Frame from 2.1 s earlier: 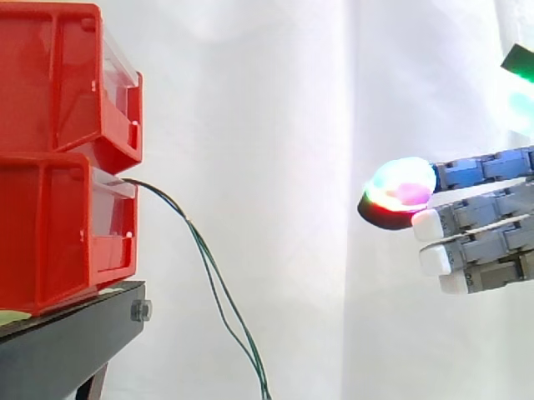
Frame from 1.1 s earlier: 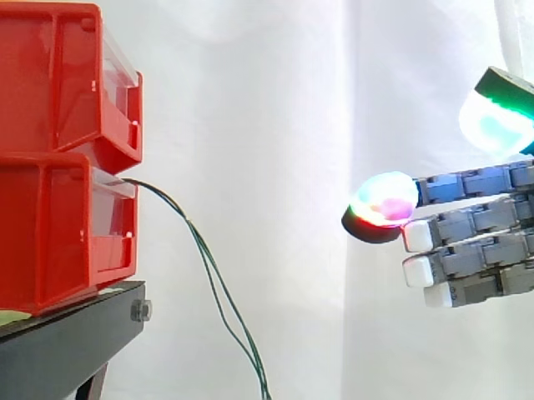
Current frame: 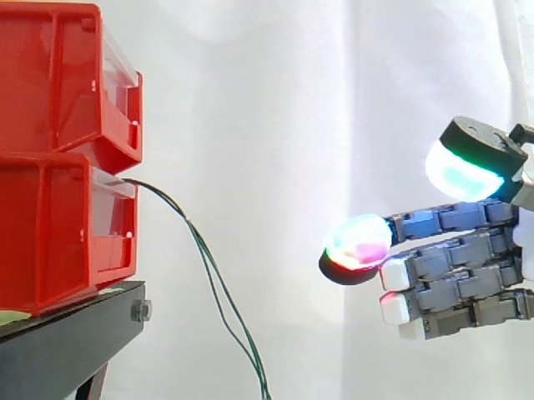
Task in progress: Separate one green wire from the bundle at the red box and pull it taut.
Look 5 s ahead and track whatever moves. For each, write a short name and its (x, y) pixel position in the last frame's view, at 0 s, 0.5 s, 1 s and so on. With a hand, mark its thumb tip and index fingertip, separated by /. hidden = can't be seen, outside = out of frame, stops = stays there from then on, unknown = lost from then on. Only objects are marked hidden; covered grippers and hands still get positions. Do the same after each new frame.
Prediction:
five-fingered robot hand: (432, 171)/(331, 248) (397, 167)/(303, 247) (360, 175)/(272, 257) (321, 201)/(237, 286) (290, 228)/(207, 310) (261, 235)/(177, 319) (251, 227)/(163, 317) (254, 237)/(163, 317) (246, 257)/(157, 331) (240, 257)/(149, 340) (231, 252)/(140, 347)

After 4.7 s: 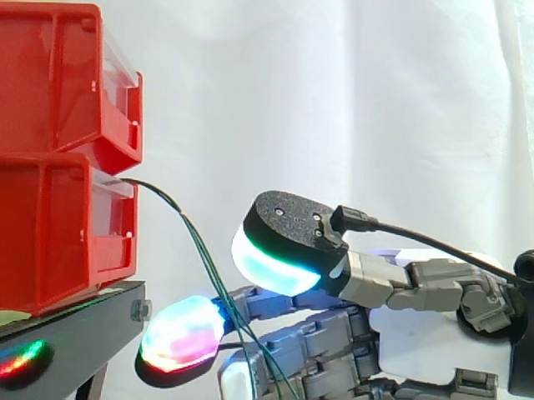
green wire bundle: (213, 270) (213, 271) (229, 271) (255, 255) (282, 240) (293, 230) (304, 220) (315, 210) (305, 207) (295, 205) (285, 202)
five-fingered robot hand: (239, 259)/(146, 348) (225, 247)/(137, 346) (237, 229)/(158, 336) (233, 182)/(161, 288) (229, 136)/(164, 241) (230, 135)/(176, 222) (232, 134)/(188, 203) (234, 133)/(200, 184) (235, 138)/(201, 175) (236, 143)/(202, 166) (237, 148)/(203, 157)

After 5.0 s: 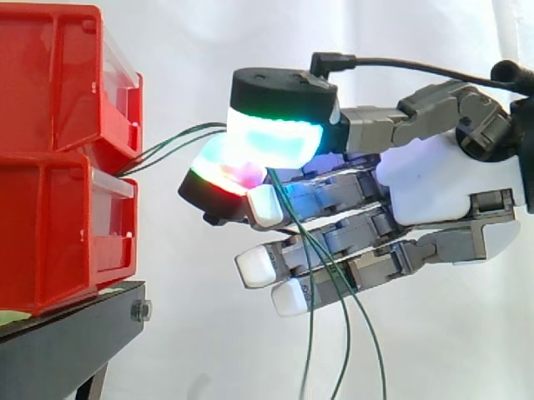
green wire bundle: (285, 202) (345, 180) (344, 185) (346, 186) (347, 185) (342, 186) (320, 193) (256, 231) (226, 255) stops
five-fingered robot hand: (237, 148)/(203, 157) (249, 114)/(228, 158) (252, 117)/(234, 144) (256, 119)/(235, 147) (257, 115)/(235, 147) (254, 116)/(234, 146) (258, 135)/(234, 151) (257, 142)/(232, 151) (251, 123)/(225, 153) (248, 140)/(214, 193) (246, 186)/(203, 257)

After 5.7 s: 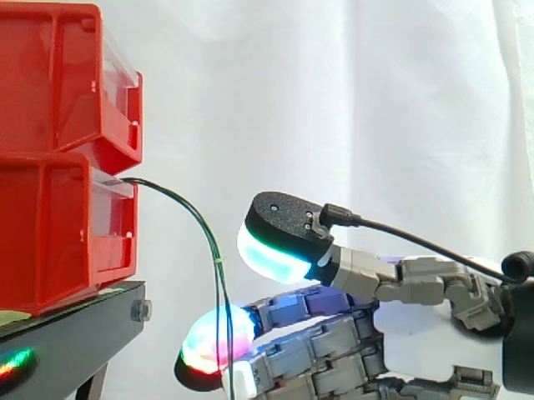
green wire bundle: (217, 257) (209, 260) (217, 259) (219, 259) (215, 259) (211, 262) (234, 262) (243, 262) (259, 257) (283, 245) (326, 223)
five-fingered robot hand: (244, 252)/(187, 347) (229, 264)/(168, 360) (233, 289)/(179, 375) (235, 305)/(179, 388) (228, 288)/(166, 383) (218, 262)/(149, 367) (220, 214)/(148, 327) (229, 181)/(155, 304) (228, 174)/(159, 292) (226, 162)/(163, 278) (251, 147)/(198, 256)

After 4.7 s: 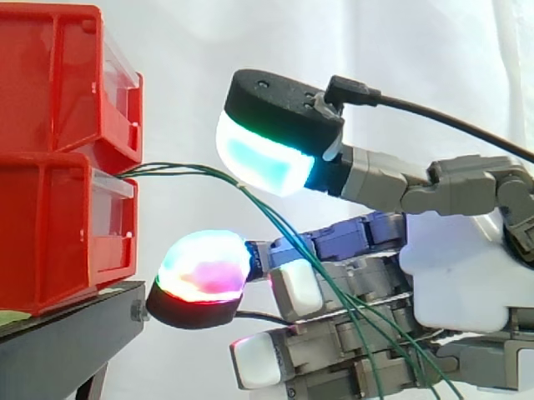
green wire bundle: (294, 239) (348, 212) (342, 176) (344, 151) (345, 138) (343, 133) (341, 125) (340, 116) (341, 115) (343, 112) (352, 104)
five-fingered robot hand: (225, 156)/(165, 272) (268, 142)/(219, 245) (307, 148)/(260, 220) (284, 94)/(232, 174) (270, 69)/(214, 147) (280, 88)/(231, 144) (286, 92)/(246, 139) (285, 75)/(252, 129) (291, 77)/(262, 133) (302, 78)/(276, 135) (326, 75)/(307, 133)

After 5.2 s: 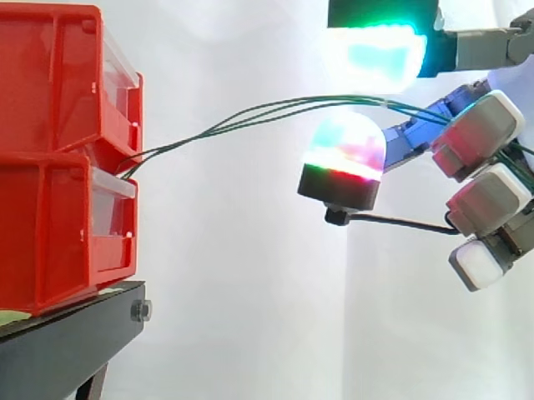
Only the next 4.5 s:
green wire bundle: (355, 100) (372, 93) (379, 68) (371, 37) (364, 7) (360, 5) (368, 5) (367, 8) (358, 3) (352, 1)
five-fingered robot hand: (335, 73)/(320, 132) (389, 68)/(376, 128) (402, 43)/(378, 103) (389, 22)/(361, 62) (375, 0)/(345, 20) (379, 0)/(340, 22) (380, 0)/(349, 18) (380, 0)/(349, 25) (386, 0)/(342, 17) (380, 0)/(339, 7)

